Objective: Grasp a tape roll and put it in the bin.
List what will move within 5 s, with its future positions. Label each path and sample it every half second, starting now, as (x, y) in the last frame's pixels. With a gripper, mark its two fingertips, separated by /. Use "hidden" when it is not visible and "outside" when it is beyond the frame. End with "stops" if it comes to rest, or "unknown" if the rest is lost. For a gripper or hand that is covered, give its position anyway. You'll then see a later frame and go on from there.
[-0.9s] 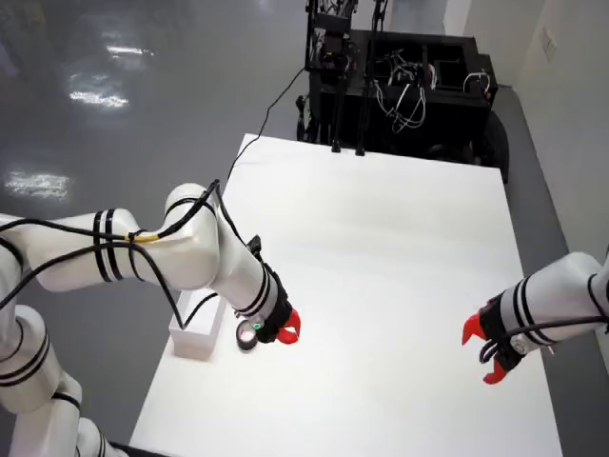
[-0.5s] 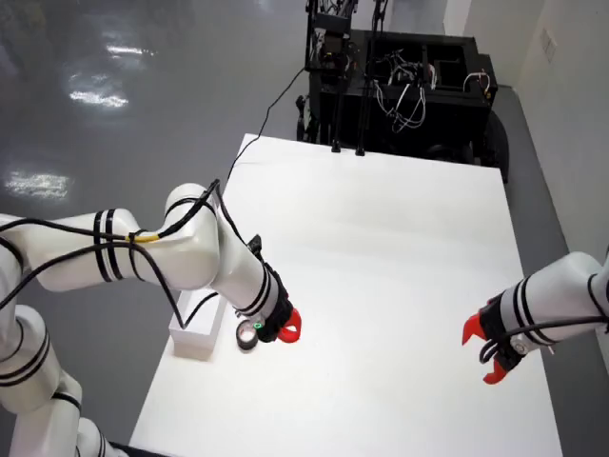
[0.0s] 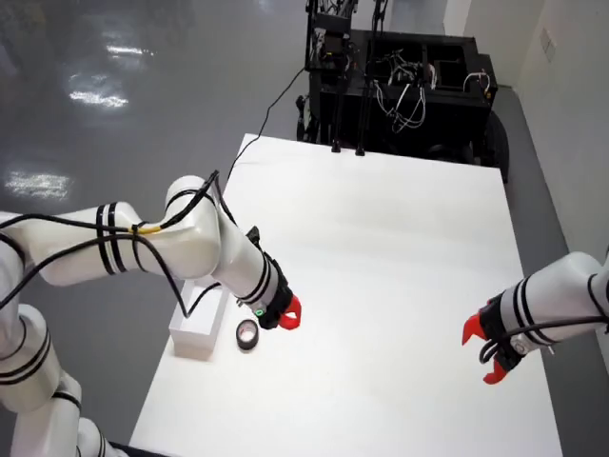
gripper: (289, 321)/(289, 322) (287, 288)/(286, 289) (272, 256)/(269, 263) (262, 232)/(252, 264) (263, 240)/(253, 274) (261, 258)/(251, 292) (259, 272)/(249, 308) (253, 286)/(246, 321) (253, 289)/(246, 324) (257, 294)/(251, 326) (256, 314)/(255, 318)

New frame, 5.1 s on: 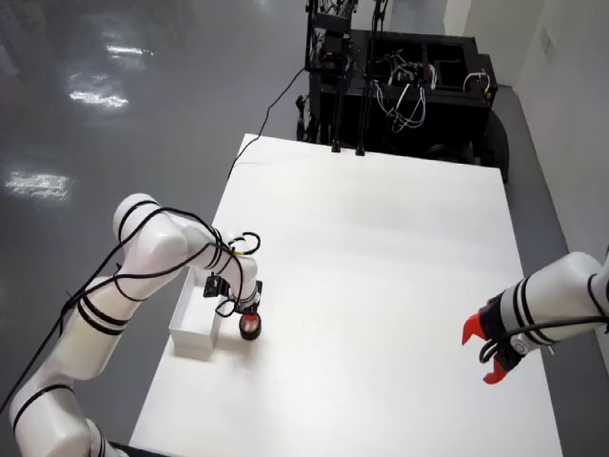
black tape roll: (250, 326) (252, 321) (242, 291) (215, 277) (200, 280) (198, 290) (204, 292) (204, 292) (204, 292) hidden hidden
gripper: (256, 316)/(255, 318) (258, 311)/(257, 312) (250, 279)/(250, 280) (217, 259)/(217, 260) (203, 267)/(203, 268) (203, 277)/(203, 279) (204, 281)/(203, 281) (213, 284)/(213, 284) (240, 285)/(240, 285) (267, 326)/(267, 326) (287, 378)/(287, 378)

